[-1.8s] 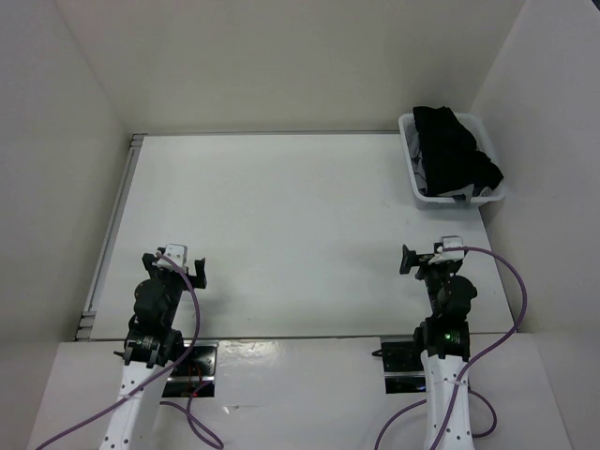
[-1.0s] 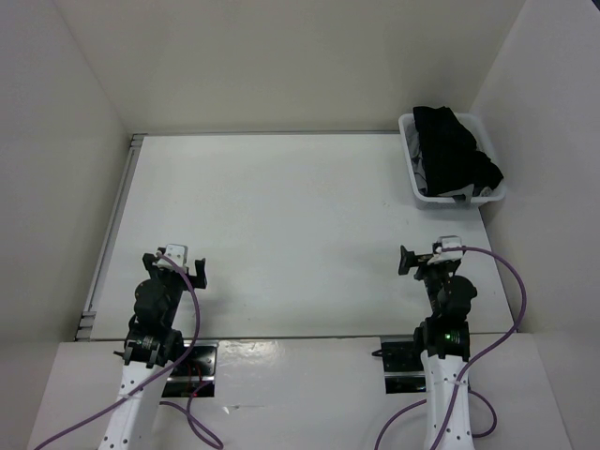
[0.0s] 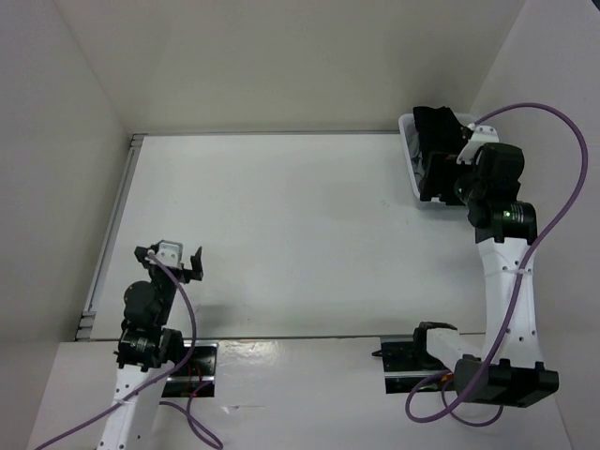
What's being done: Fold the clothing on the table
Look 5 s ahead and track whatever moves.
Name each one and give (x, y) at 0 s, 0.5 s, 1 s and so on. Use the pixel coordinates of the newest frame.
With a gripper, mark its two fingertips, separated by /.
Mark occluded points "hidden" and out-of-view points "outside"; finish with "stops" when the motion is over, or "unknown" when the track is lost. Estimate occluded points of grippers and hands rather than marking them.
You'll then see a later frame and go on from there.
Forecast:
black skirt: (452, 155) (452, 155) (452, 155) (452, 155) (452, 155) (452, 155) (456, 145) (465, 126) (423, 142) (343, 227) (339, 234)
robot's left gripper: (166, 239)/(200, 245) (138, 143)/(178, 146) (143, 186)/(178, 187) (147, 215)/(179, 213) (137, 218)/(170, 215) stops
robot's right gripper: (421, 182)/(457, 184) (418, 174)/(454, 170) (423, 174)/(457, 171) (424, 148)/(449, 148) (438, 138)/(459, 138) (440, 148)/(454, 148) (448, 146)/(448, 146) (482, 87)/(482, 87) (394, 120)/(394, 120) (356, 178)/(370, 169) (335, 216)/(348, 203)

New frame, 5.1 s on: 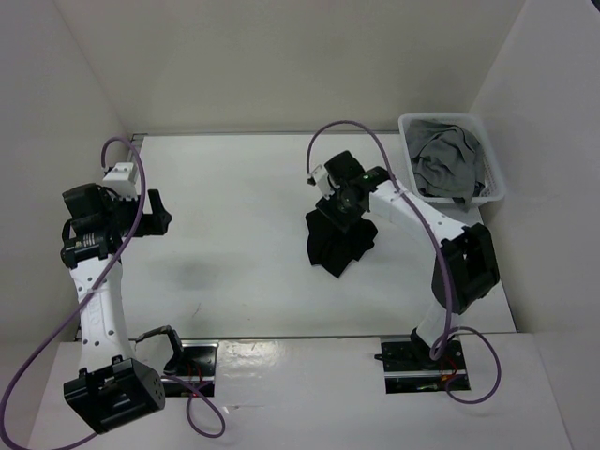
robot's left gripper: (137, 215)/(170, 215) (138, 216)/(170, 216) (188, 210)/(214, 221) (183, 221)/(209, 232) (153, 220)/(184, 226) stops
robot's right gripper: (341, 228)/(353, 215) (345, 233)/(356, 222) (365, 202)/(379, 197) (347, 222)/(358, 217) (346, 213)/(357, 209) (348, 219)/(355, 217) (349, 202)/(351, 201) (347, 196)/(353, 194) (346, 198)/(358, 195) (346, 206)/(356, 203) (350, 201)/(350, 201)

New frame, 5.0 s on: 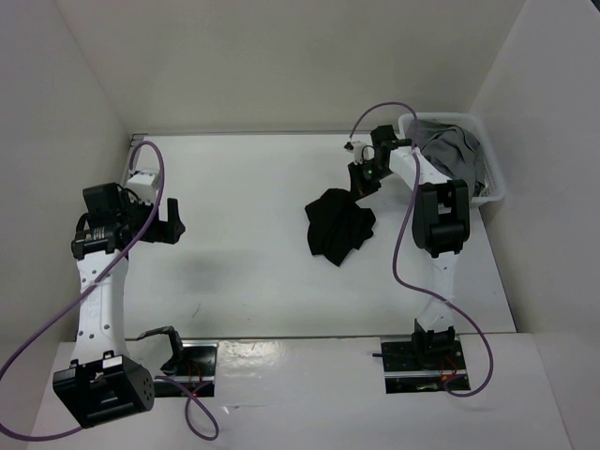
black skirt: (338, 224) (334, 227) (281, 241) (265, 246) (265, 246) (265, 246) (265, 245) (264, 244) (264, 245) (265, 240) (262, 211)
robot's left gripper: (153, 222)/(183, 227) (153, 222)/(184, 227) (150, 222)/(181, 227) (172, 226)/(200, 236) (211, 232)/(232, 251) (223, 237)/(236, 256) (237, 250)/(237, 250) (235, 244)/(235, 244) (235, 247)/(235, 247) (234, 242)/(234, 242) (227, 197)/(227, 197)
robot's right gripper: (350, 201)/(350, 201) (316, 199)/(316, 199) (242, 256)/(247, 246) (311, 222)/(320, 214) (299, 242)/(308, 232) (319, 236)/(330, 227) (321, 241)/(331, 232) (305, 244)/(312, 239) (303, 246)/(307, 244) (309, 240)/(309, 240) (317, 176)/(317, 176)

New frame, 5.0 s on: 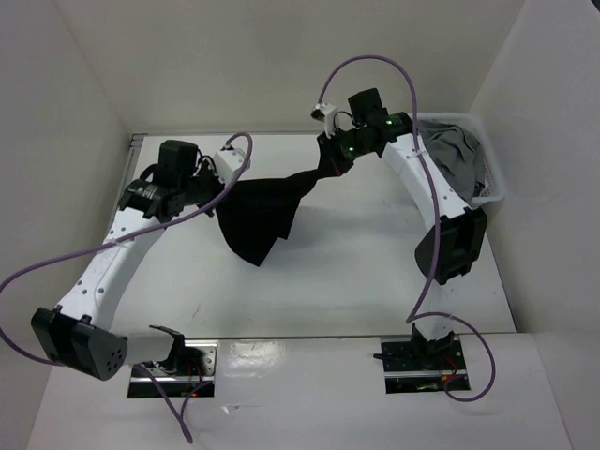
black skirt: (262, 211) (270, 217) (275, 235) (270, 211) (267, 192) (272, 195) (279, 215) (286, 234) (287, 243) (289, 241) (294, 238)
robot's left gripper: (227, 197)/(227, 197) (221, 202)/(221, 202) (221, 215)/(221, 215) (226, 195)/(226, 195) (213, 134)/(213, 134) (210, 226)/(222, 242) (198, 231)/(215, 254) (177, 224)/(204, 235) (156, 222)/(187, 228) stops
robot's right gripper: (317, 176)/(317, 176) (333, 180)/(333, 180) (341, 197)/(341, 197) (322, 180)/(322, 180) (319, 134)/(319, 134) (327, 230)/(328, 228) (318, 281)/(323, 262) (300, 256)/(315, 237) (293, 252)/(309, 231) (283, 244)/(303, 228) (290, 241)/(314, 228)

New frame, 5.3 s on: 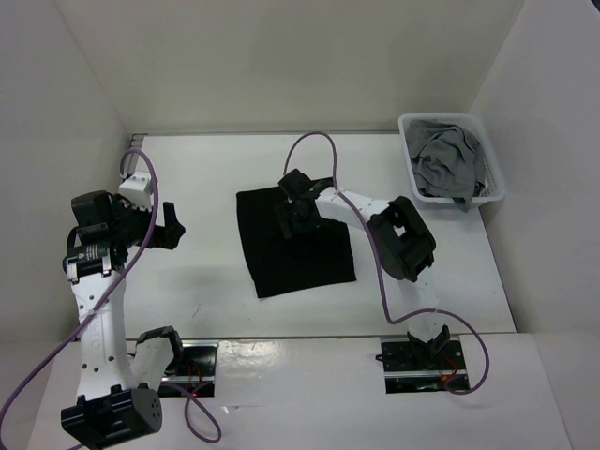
robot's left gripper: (151, 222)/(183, 227) (150, 222)/(182, 227) (148, 224)/(179, 228) (184, 216)/(208, 222) (217, 210)/(234, 211) (233, 197)/(248, 200) (243, 199)/(255, 201) (238, 198)/(250, 200) (234, 195)/(246, 196) (246, 198)/(249, 198) (246, 199)/(247, 199)
robot's right gripper: (289, 238)/(313, 230) (287, 238)/(315, 235) (271, 219)/(300, 212) (308, 199)/(336, 184) (357, 195)/(382, 187) (353, 201)/(376, 193) (355, 209)/(377, 200) (355, 211)/(378, 202) (354, 213)/(376, 205) (353, 214)/(375, 206) (348, 209)/(368, 203)

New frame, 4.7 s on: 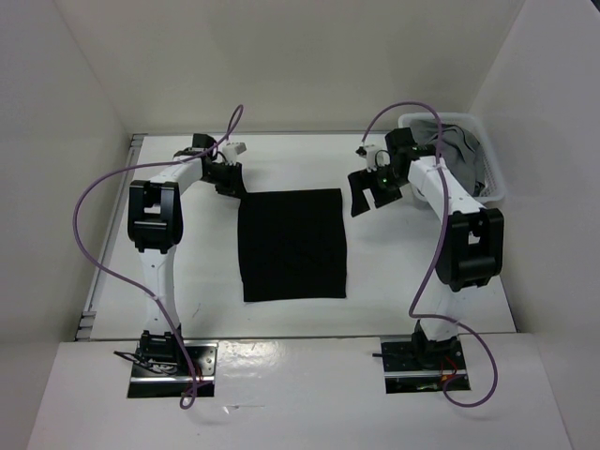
robot's left gripper: (247, 198)/(248, 198) (247, 200)/(247, 200) (247, 200)/(248, 200) (253, 198)/(253, 198) (253, 197)/(254, 198) (253, 197)/(254, 198) (253, 197)/(254, 198) (253, 197)/(254, 197) (253, 197)/(254, 197) (254, 197)/(254, 197) (254, 188)/(254, 188)
robot's right gripper: (353, 214)/(375, 207) (345, 205)/(364, 201) (339, 198)/(354, 196) (336, 190)/(348, 189) (336, 193)/(346, 192) (330, 196)/(337, 196) (332, 196)/(339, 195) (334, 196)/(340, 196) (340, 197)/(342, 197) (342, 198)/(342, 198) (345, 190)/(345, 190)

